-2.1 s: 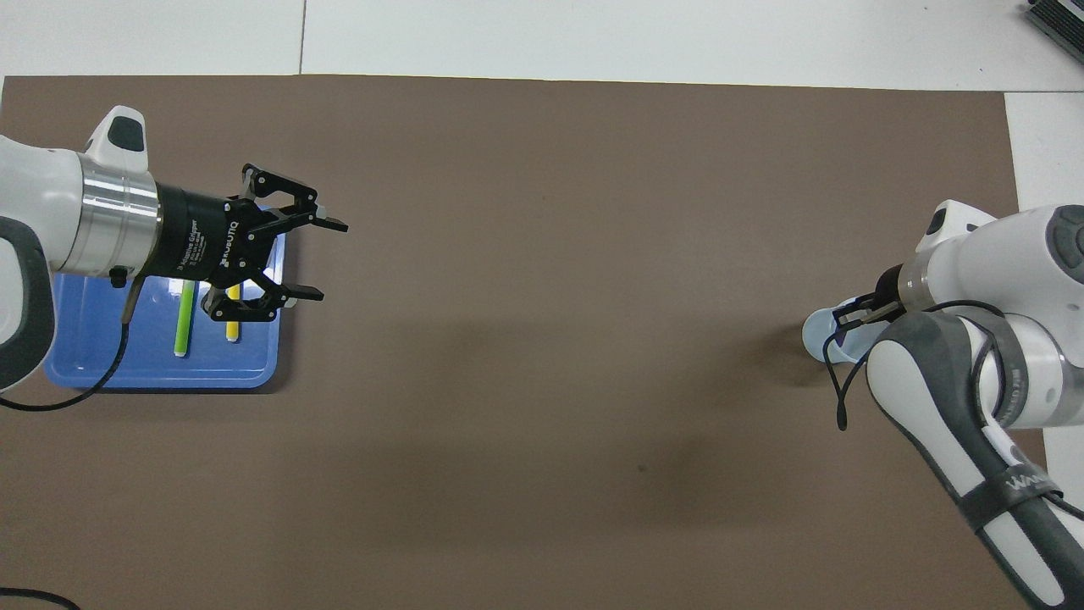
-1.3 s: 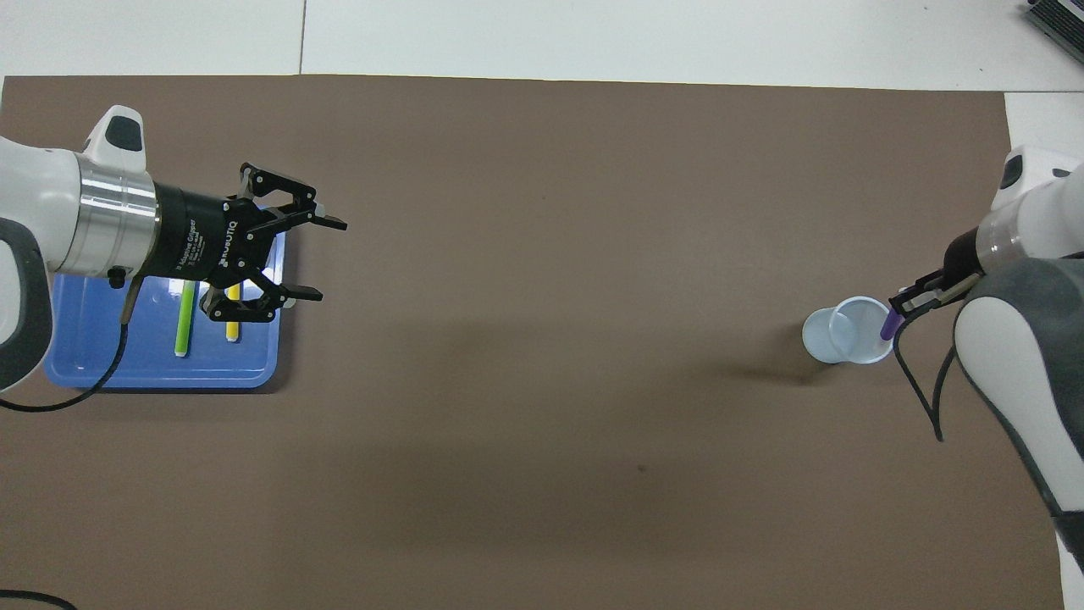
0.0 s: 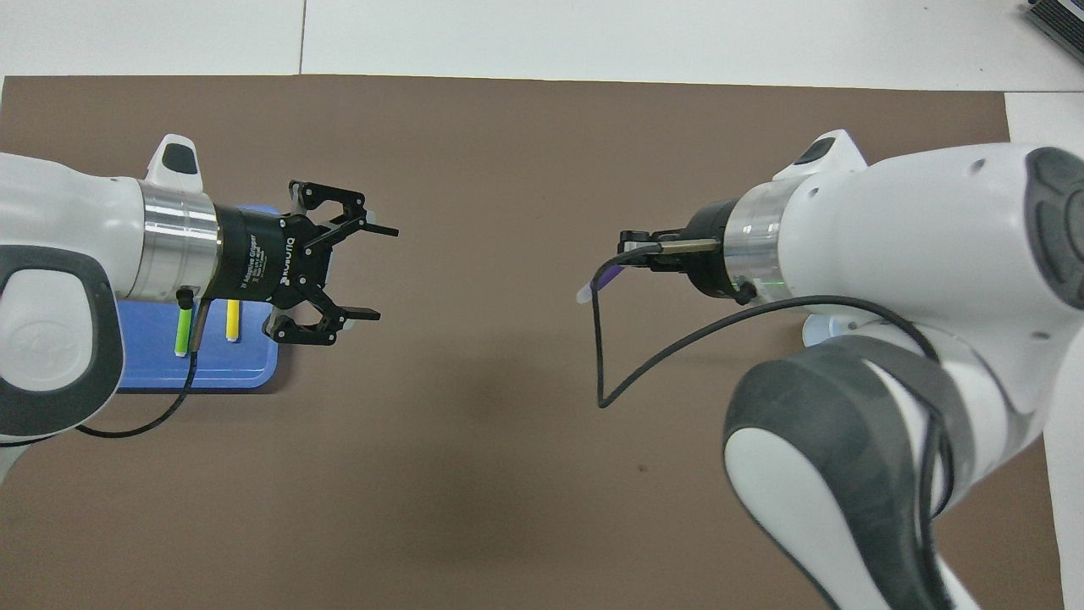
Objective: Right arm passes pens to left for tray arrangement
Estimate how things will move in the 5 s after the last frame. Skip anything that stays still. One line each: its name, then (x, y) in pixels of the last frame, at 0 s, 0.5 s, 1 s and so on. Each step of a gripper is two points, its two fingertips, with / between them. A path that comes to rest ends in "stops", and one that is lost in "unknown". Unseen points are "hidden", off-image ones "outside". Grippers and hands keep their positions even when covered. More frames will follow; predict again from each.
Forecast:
purple pen: (610, 274) (496, 273) (444, 275) (440, 276) (439, 281) (435, 286) (436, 292) (392, 307) (279, 339) (161, 362) (80, 356)
robot's left gripper: (389, 232)/(372, 308) (417, 241)/(413, 321) (451, 246)/(461, 322) (449, 252)/(456, 305) (449, 265)/(454, 301) (444, 270)/(446, 288) (448, 280)/(449, 297) (406, 290)/(405, 307) (294, 328)/(286, 341) (174, 362)/(160, 368) (84, 364)/(68, 365)
robot's right gripper: (634, 257)/(619, 256) (525, 265)/(511, 260) (470, 277)/(457, 269) (473, 276)/(459, 268) (474, 278)/(460, 269) (471, 282)/(457, 274) (485, 281)/(457, 264) (545, 303)/(475, 265) (655, 325)/(578, 308) (733, 331)/(654, 330) (806, 310)/(730, 318)

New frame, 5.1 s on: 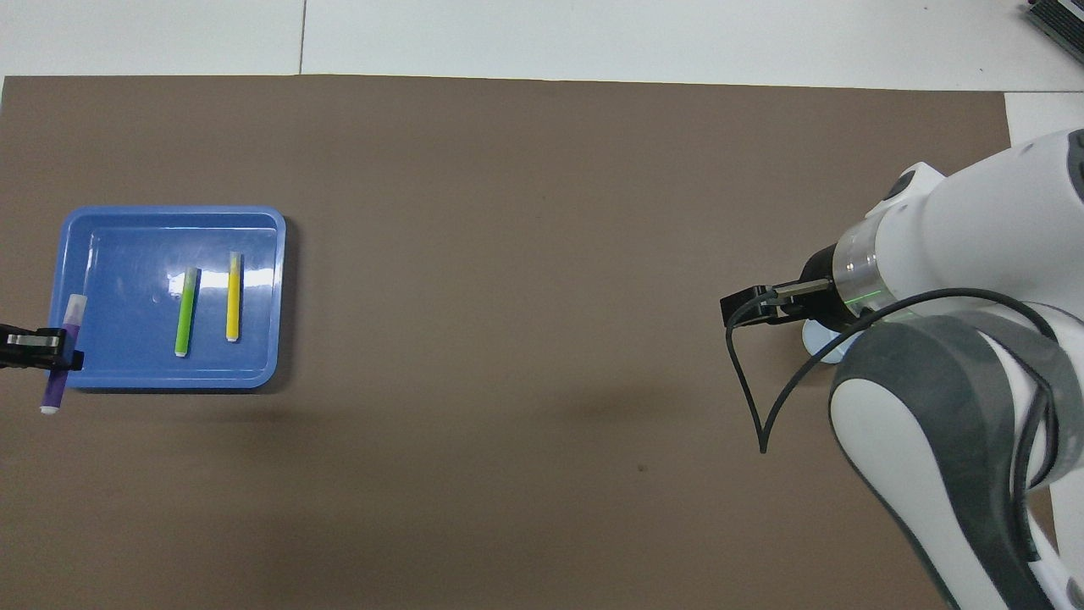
purple pen: (63, 354) (79, 329) (99, 318) (116, 317) (123, 315) stops
robot's left gripper: (71, 360)/(56, 361) (84, 334)/(69, 334) (104, 323)/(90, 323) (121, 322)/(109, 322) (127, 321)/(115, 320) (130, 318)/(117, 318) (146, 313)/(87, 311) (130, 285)/(64, 281) (136, 240)/(60, 238) (140, 237)/(57, 232) (110, 247)/(14, 239)
robot's right gripper: (806, 311)/(730, 319) (841, 300)/(761, 311) (874, 275)/(790, 286) (888, 263)/(803, 273) (915, 261)/(830, 266) (909, 269)/(824, 276) (928, 273)/(841, 277) stops

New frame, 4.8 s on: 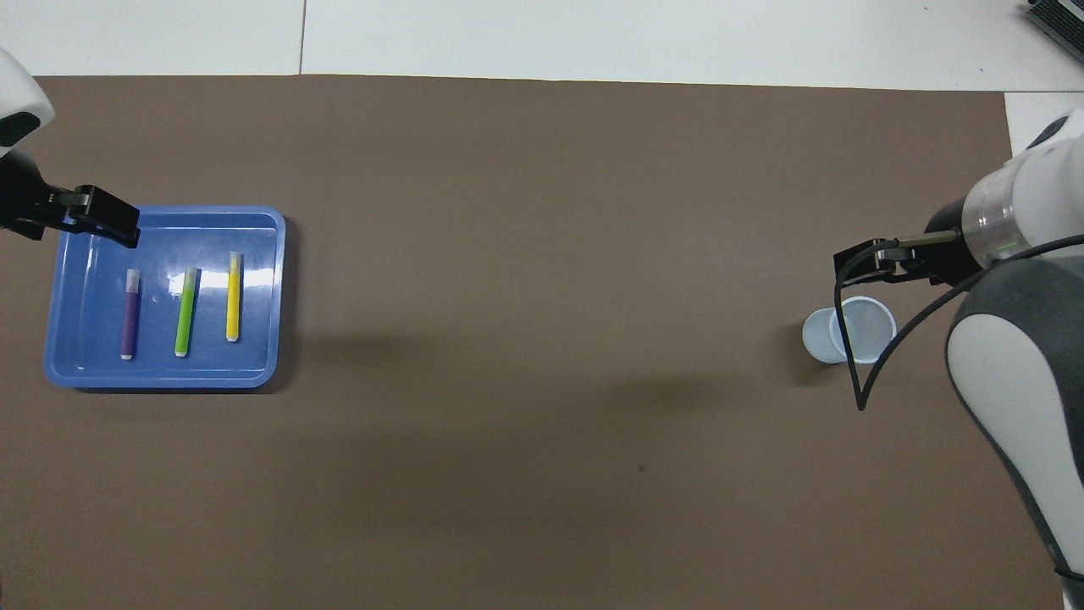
robot's left gripper: (129, 237)/(39, 229) (94, 270)/outside (118, 286)/(16, 274) (122, 287)/(29, 284) (117, 286)/(21, 282) (113, 285)/(15, 280) (105, 281)/(6, 277) (77, 275)/outside (110, 283)/(18, 284) (101, 288)/(6, 288) (99, 293)/(3, 294)

